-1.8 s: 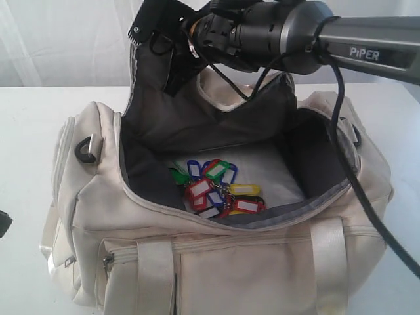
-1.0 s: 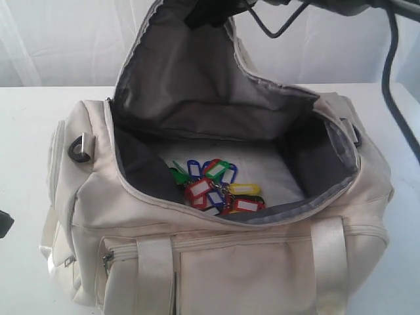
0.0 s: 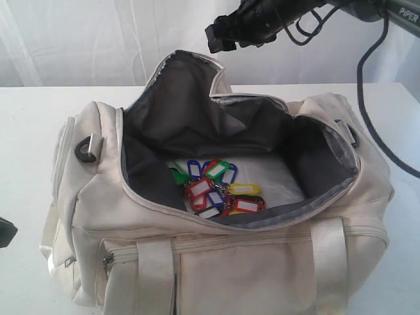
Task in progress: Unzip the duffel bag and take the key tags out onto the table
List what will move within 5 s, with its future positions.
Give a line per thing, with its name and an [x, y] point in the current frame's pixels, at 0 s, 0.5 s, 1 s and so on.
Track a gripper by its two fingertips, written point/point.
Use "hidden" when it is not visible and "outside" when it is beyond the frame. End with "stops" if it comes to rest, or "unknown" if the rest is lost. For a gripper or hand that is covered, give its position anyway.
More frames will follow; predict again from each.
ring of colorful key tags: [217, 189] [217, 189] [217, 189] [217, 189] [217, 189] [217, 189] [215, 189] [216, 187] [218, 163] [255, 133] [353, 120]
robot's right gripper: [209, 52]/[236, 47] [189, 43]/[190, 43] [197, 108]/[197, 108] [263, 94]/[263, 94] [248, 105]/[249, 105] [210, 197]/[224, 184] [198, 199]/[223, 181] [210, 174]/[216, 170] [216, 120]/[221, 117] [237, 106]/[243, 102] [402, 47]/[410, 42]

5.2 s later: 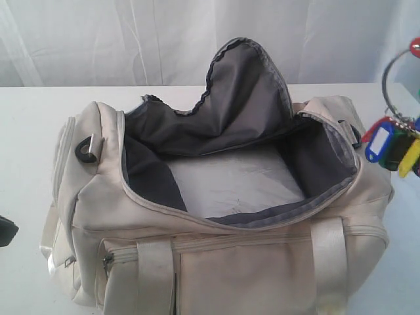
cream duffel bag: [217, 193] [216, 193] [214, 193] [202, 190] [190, 186] stops
ring of colorful key tags: [403, 121] [398, 194] [392, 268] [371, 241] [350, 214] [377, 262] [378, 279] [370, 272] [369, 268] stops
robot's left gripper: [11, 233]/[14, 235] [11, 233]/[14, 235] [11, 233]/[14, 235] [12, 232]/[14, 234] [12, 232]/[14, 234] [12, 232]/[15, 234] [12, 232]/[15, 234] [12, 232]/[15, 234] [13, 230]/[15, 232] [20, 215]/[22, 216] [20, 215]/[22, 216]
robot's right gripper: outside outside [381, 254]/[386, 250] [292, 220]/[296, 218] [329, 214]/[332, 212] [382, 264]/[386, 261] [357, 271]/[360, 268] [332, 281]/[367, 262] [357, 194]/[359, 193] [386, 128]/[386, 128] [392, 124]/[392, 124]

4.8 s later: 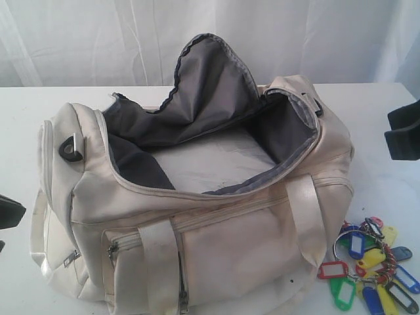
robot's left gripper: [20, 215]/[22, 216] [14, 211]/[17, 212] outside outside outside stops
robot's right gripper: [392, 123]/[392, 123] [391, 125]/[391, 125] [391, 124]/[391, 124] [391, 124]/[391, 124] [391, 124]/[391, 124] [391, 124]/[391, 124] [391, 124]/[391, 124] outside outside outside outside

